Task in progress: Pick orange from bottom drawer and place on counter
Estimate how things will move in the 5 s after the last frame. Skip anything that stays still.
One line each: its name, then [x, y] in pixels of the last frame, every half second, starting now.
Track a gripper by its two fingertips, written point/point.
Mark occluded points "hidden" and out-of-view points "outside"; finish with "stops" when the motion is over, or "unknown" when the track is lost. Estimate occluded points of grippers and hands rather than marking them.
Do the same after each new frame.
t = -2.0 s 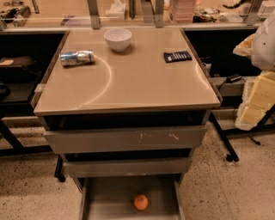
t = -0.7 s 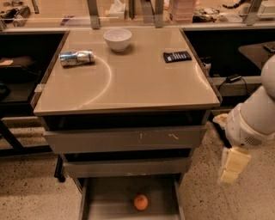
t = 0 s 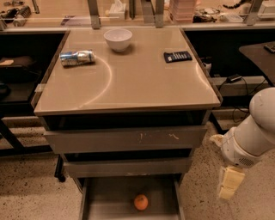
robot gripper: [211, 138]/[223, 199] [204, 150]/[217, 207] [199, 161]/[210, 213] [196, 168]/[205, 216] [195, 171]/[205, 218] [192, 180]/[200, 218] [188, 189]/[194, 218] [180, 191]/[187, 218] [176, 190]/[183, 218] [168, 186]/[173, 218] [161, 181]/[162, 218]

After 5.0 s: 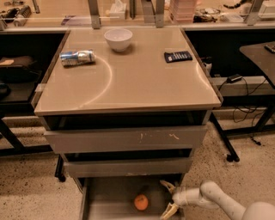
orange: [141, 202] [141, 202] [141, 202] [141, 202] [141, 202] [141, 202] [140, 205] [140, 206] [140, 207] [148, 203] [157, 200]
robot gripper: [161, 181]/[162, 218] [154, 182]/[156, 218] [147, 183]/[150, 218] [144, 185]/[148, 218] [144, 187]/[147, 218] [142, 190]/[145, 218] [140, 196]/[140, 214] [140, 196]/[141, 215] [140, 197]/[141, 216] [149, 193]/[148, 213] [157, 189]/[156, 211]

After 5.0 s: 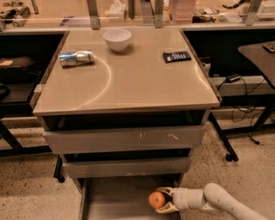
orange: [157, 200] [165, 196] [170, 193] [171, 192] [174, 185] [177, 172] [180, 152] [179, 135] [177, 128] [174, 95] [163, 70]
robot gripper: [157, 189]/[156, 211] [164, 184]/[164, 208] [169, 180]/[170, 206] [169, 180]/[171, 205] [171, 171]/[174, 200] [173, 156]/[177, 189] [176, 134]/[183, 170] [175, 116]/[180, 155] [173, 110]/[178, 148] [172, 77]/[175, 112] [162, 54]/[165, 86]

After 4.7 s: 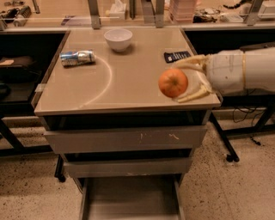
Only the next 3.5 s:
orange: [173, 83] [158, 64] [147, 59] [138, 61] [136, 67] [138, 73] [139, 72] [139, 70]
robot gripper: [171, 66]/[174, 100] [157, 48]/[160, 79] [146, 44]/[148, 73] [137, 48]/[138, 74] [136, 55]/[136, 80] [139, 60]/[138, 85] [140, 60]/[138, 84] [140, 58]/[137, 83]

